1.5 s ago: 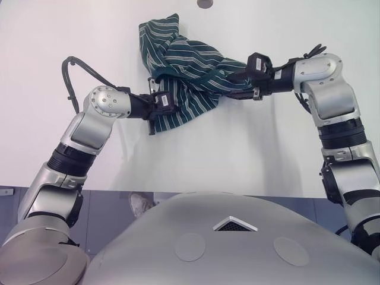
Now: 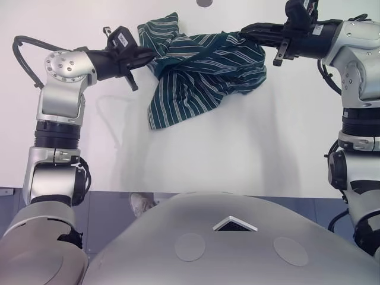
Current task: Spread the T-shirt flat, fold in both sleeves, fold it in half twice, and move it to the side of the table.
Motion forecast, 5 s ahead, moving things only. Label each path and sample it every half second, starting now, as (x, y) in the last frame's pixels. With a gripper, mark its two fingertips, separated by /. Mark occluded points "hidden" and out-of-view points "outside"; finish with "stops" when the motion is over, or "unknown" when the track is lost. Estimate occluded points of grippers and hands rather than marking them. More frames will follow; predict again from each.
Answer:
green striped T-shirt: (195, 70) (195, 70) (195, 70) (208, 34) (206, 53) (204, 71) (203, 83) (199, 90) (193, 102) (193, 103) (193, 112)
left gripper: (154, 52)/(157, 55) (143, 60)/(149, 74) (164, 69)/(165, 73) (145, 0)/(147, 0) (146, 50)/(148, 53) (146, 101)/(149, 106) (150, 103)/(152, 109) (141, 81)/(142, 84) (136, 91)/(136, 95) (163, 56)/(163, 60) (150, 78)/(150, 81)
right gripper: (240, 34)/(241, 30) (237, 32)/(239, 28) (233, 40)/(235, 36) (277, 0)/(279, 0) (265, 55)/(267, 52) (253, 111)/(255, 103) (247, 121)/(249, 114) (256, 100)/(256, 96) (253, 97)/(254, 94) (231, 61)/(232, 57) (252, 93)/(252, 90)

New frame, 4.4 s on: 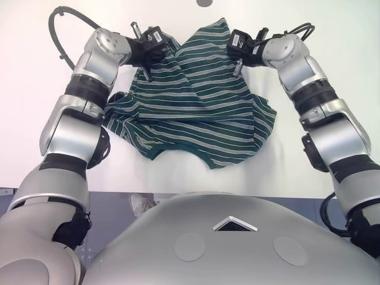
green striped T-shirt: (193, 102) (193, 110) (204, 86) (212, 81) (212, 81) (212, 80) (216, 82) (213, 91) (213, 103) (213, 103) (219, 101)
left gripper: (166, 52)/(166, 56) (152, 74)/(153, 77) (163, 40)/(164, 43) (160, 85)/(160, 88) (188, 109)/(188, 113) (171, 117)/(170, 120) (178, 94)/(178, 98) (150, 103)/(152, 107) (131, 86)/(138, 94) (130, 114)/(131, 118) (169, 109)/(169, 112)
right gripper: (227, 54)/(227, 50) (248, 87)/(248, 83) (257, 40)/(259, 37) (232, 72)/(233, 68) (221, 62)/(223, 59) (226, 47)/(228, 43) (232, 48)/(233, 44) (239, 131)/(240, 127) (243, 72)/(245, 69) (243, 60)/(245, 57) (240, 66)/(241, 63)

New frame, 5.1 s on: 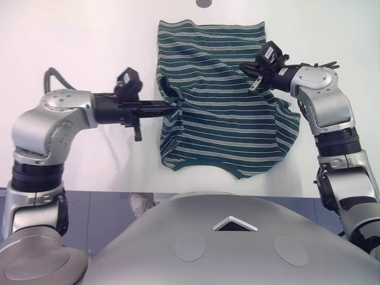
green striped T-shirt: (220, 101) (222, 98) (231, 83) (232, 80) (232, 80) (228, 79) (226, 80) (226, 83) (226, 87) stops
left gripper: (178, 106)/(178, 110) (189, 108)/(190, 113) (178, 60)/(184, 68) (159, 61)/(163, 62) (157, 63)/(162, 64) (161, 69)/(165, 70) (165, 73)/(168, 74) (167, 75)/(170, 78) (169, 78)/(171, 81) (165, 97)/(165, 106) (172, 112)/(171, 123)
right gripper: (239, 68)/(240, 65) (241, 71)/(242, 68) (262, 64)/(264, 60) (305, 102)/(307, 97) (293, 95)/(296, 90) (268, 99)/(270, 95) (253, 102)/(255, 97) (254, 97)/(257, 92) (256, 93)/(258, 87) (276, 123)/(276, 111) (278, 144)/(276, 131)

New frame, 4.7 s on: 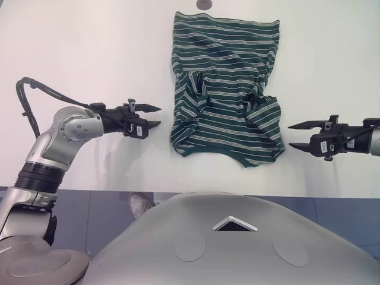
green striped T-shirt: (226, 88) (225, 89) (222, 76) (218, 64) (216, 57) (217, 65) (219, 71) (222, 70) (221, 71) (218, 75) (211, 92)
left gripper: (161, 109)/(161, 122) (179, 113)/(178, 123) (177, 76)/(177, 83) (175, 39)/(176, 43) (180, 33)/(182, 38) (188, 64)/(190, 68) (219, 77)/(221, 81) (219, 94)/(219, 98) (216, 94)/(217, 98) (207, 94)/(208, 99) (171, 85)/(171, 96)
right gripper: (289, 144)/(287, 128) (271, 145)/(268, 134) (273, 99)/(272, 91) (274, 53)/(275, 48) (253, 51)/(255, 46) (234, 76)/(235, 72) (226, 59)/(228, 54) (245, 41)/(247, 37) (237, 78)/(238, 74) (257, 76)/(257, 70) (233, 120)/(230, 107)

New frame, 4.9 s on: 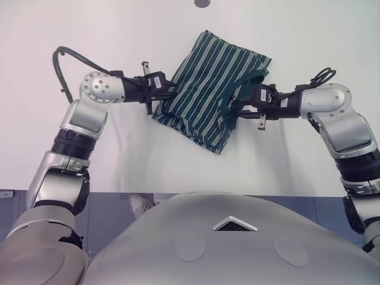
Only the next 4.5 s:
green striped T-shirt: (211, 92) (210, 93) (214, 91) (234, 79) (236, 65) (241, 65) (272, 69) (377, 86) stops
left gripper: (176, 85)/(177, 94) (150, 85)/(150, 100) (173, 112)/(170, 121) (198, 60)/(199, 66) (191, 35)/(196, 37) (183, 36)/(188, 38) (172, 35)/(176, 37) (148, 25)/(154, 25) (134, 13)/(139, 12) (144, 20)/(148, 18)
right gripper: (236, 115)/(232, 102) (223, 144)/(220, 124) (224, 133)/(223, 128) (270, 99)/(271, 93) (271, 56)/(274, 51) (259, 55)/(261, 50) (274, 60)/(276, 54) (359, 65)/(364, 62) (311, 19)/(316, 17) (296, 17)/(301, 14)

